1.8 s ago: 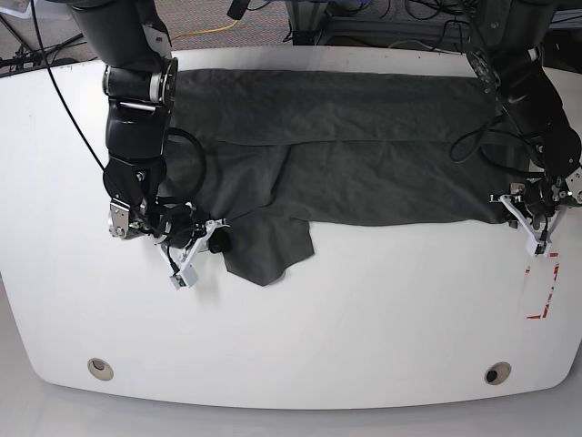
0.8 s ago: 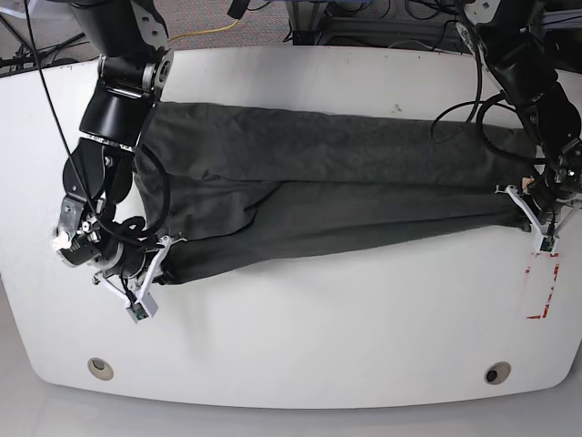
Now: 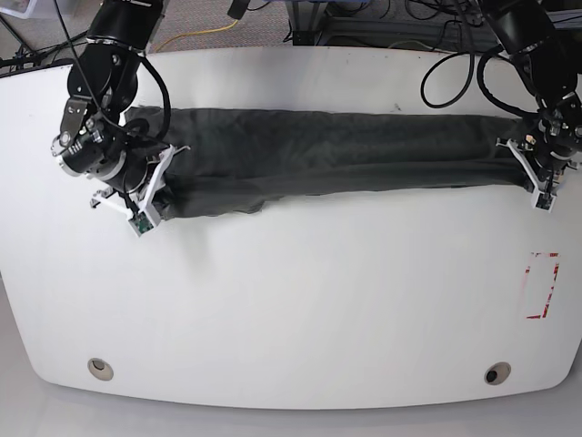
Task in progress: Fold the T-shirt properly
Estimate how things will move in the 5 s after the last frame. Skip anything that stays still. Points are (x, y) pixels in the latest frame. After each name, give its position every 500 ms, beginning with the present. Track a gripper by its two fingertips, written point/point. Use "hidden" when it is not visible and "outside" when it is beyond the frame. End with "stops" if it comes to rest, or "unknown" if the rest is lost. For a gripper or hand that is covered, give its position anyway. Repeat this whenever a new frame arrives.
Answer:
robot's left gripper: (531, 183)/(530, 183) (521, 158)/(519, 157) (522, 177)/(502, 170) (523, 182)/(503, 175) (523, 150)/(504, 144) (549, 155)/(531, 150) (580, 156)/(563, 154) (531, 172)/(512, 168) (527, 178)/(507, 173) (519, 166)/(500, 160) (542, 162)/(523, 158)
robot's right gripper: (170, 200)/(169, 200) (181, 152)/(180, 153) (183, 149)/(145, 162) (204, 169)/(192, 173) (207, 163)/(197, 166) (199, 177)/(190, 179) (194, 180)/(185, 182) stops

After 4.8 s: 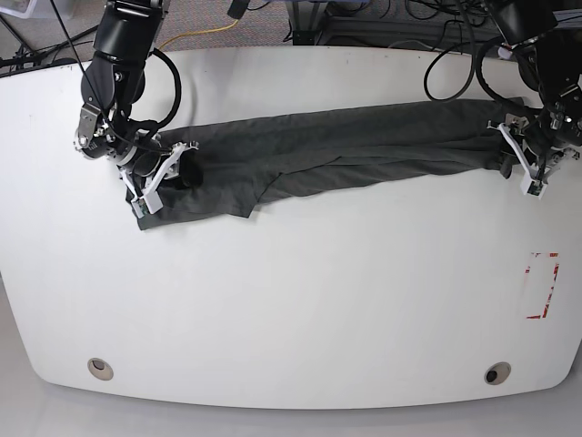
dark grey T-shirt: (320, 157) (325, 156) (324, 156) (324, 156) (324, 156) (324, 156) (324, 156) (324, 156) (321, 159) (304, 163) (286, 164)
robot's left gripper: (523, 164)/(505, 158) (560, 156)/(541, 154) (548, 132)/(531, 130) (534, 130)/(519, 128) (551, 131)/(527, 130) (539, 120)/(517, 123) (526, 130)/(504, 132) (508, 136)/(498, 137) (513, 150)/(510, 150) (446, 156)/(444, 154) (373, 172)/(370, 170)

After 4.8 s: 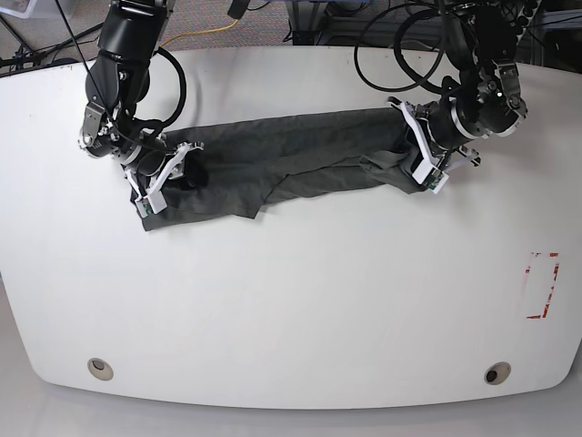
dark grey T-shirt: (291, 164) (279, 164) (272, 164) (272, 164) (272, 162) (267, 164) stops
robot's left gripper: (397, 161)/(395, 159) (345, 178)/(342, 176) (318, 175)/(297, 155) (350, 187)/(330, 170) (395, 164)/(382, 153) (399, 153)/(388, 145) (401, 154)/(390, 145) (401, 154)/(391, 146) (391, 177)/(380, 167) (392, 176)/(382, 167) (389, 163)/(386, 161)
robot's right gripper: (199, 179)/(190, 181) (199, 179)/(190, 181) (199, 179)/(190, 181) (199, 180)/(190, 181) (202, 189)/(193, 193) (308, 176)/(300, 184) (362, 161)/(354, 169) (287, 198)/(278, 203) (281, 195)/(273, 203) (166, 220)/(131, 224) (131, 200)/(104, 192)

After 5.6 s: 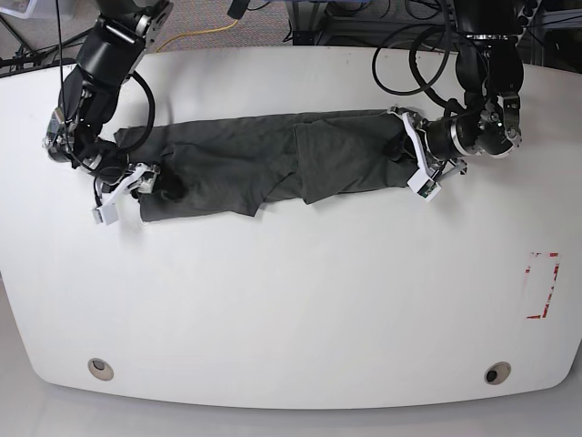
dark grey T-shirt: (267, 164) (275, 162) (260, 178) (276, 181) (292, 185) (308, 188) (327, 188) (345, 189) (356, 189) stops
robot's left gripper: (390, 162)/(387, 160) (391, 172)/(388, 170) (372, 186)/(370, 184) (349, 191)/(346, 189) (348, 189)/(346, 188) (348, 189)/(346, 188) (393, 203)/(390, 202) (442, 190)/(439, 189) (551, 173)/(548, 172) (563, 168)/(560, 167) (496, 194)/(493, 192)
robot's right gripper: (177, 194)/(150, 190) (171, 181)/(168, 181) (158, 199)/(154, 200) (248, 215)/(245, 217) (304, 217)/(301, 219) (355, 200)/(326, 218) (328, 202)/(298, 226) (350, 168)/(327, 193) (386, 173)/(372, 188) (445, 151)/(432, 163) (404, 191)/(391, 207)

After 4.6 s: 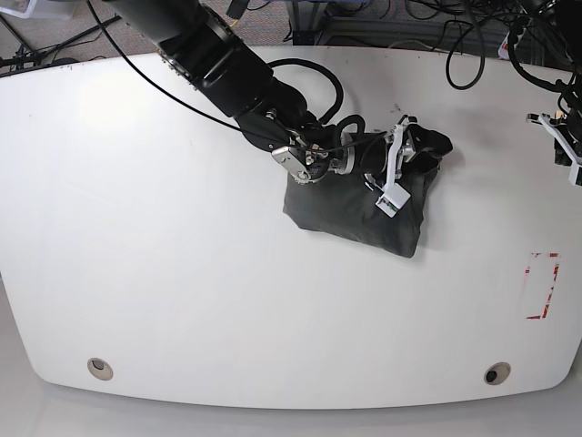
dark grey T-shirt: (361, 189) (361, 189) (363, 190) (365, 191) (372, 192) (388, 195) (403, 198) (432, 197) (479, 189) (555, 171) (573, 160)
robot's left gripper: (562, 168)/(558, 167) (473, 194)/(469, 192) (397, 191)/(395, 189) (413, 186)/(410, 184) (429, 217)/(426, 215) (432, 247)/(429, 245) (425, 232)/(412, 222) (417, 211)/(396, 199) (469, 198)/(448, 189) (566, 177)/(547, 172) outside/(579, 183)
robot's right gripper: (447, 153)/(434, 165) (378, 204)/(364, 219) (304, 228)/(294, 234) (306, 210)/(297, 217) (299, 187)/(290, 194) (357, 153)/(349, 162) (377, 136)/(371, 147) (319, 182)/(311, 191) (267, 205)/(258, 212) (251, 201)/(242, 207) (251, 195)/(242, 202)

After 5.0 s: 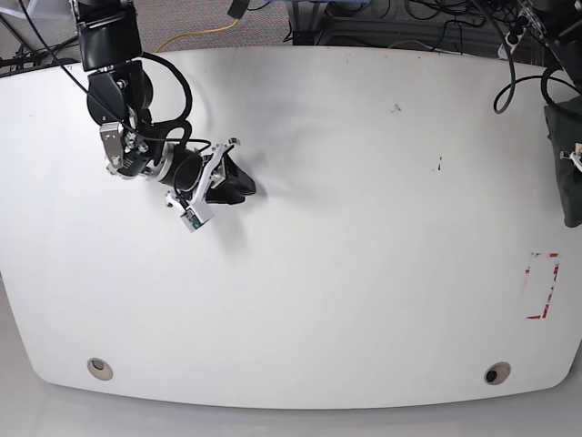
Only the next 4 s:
robot's left gripper: outside/(579, 183) (525, 227)/(502, 219) (465, 181)/(440, 178) (434, 72)/(407, 69) outside outside (413, 3)/(393, 1) (407, 10)/(388, 9) (417, 12)/(398, 12)
robot's right gripper: (251, 195)/(242, 202) (225, 210)/(215, 218) (180, 183)/(169, 188) (164, 101)/(153, 105) (178, 16)/(167, 19) outside outside (212, 19)/(203, 20) (210, 22)/(200, 23)

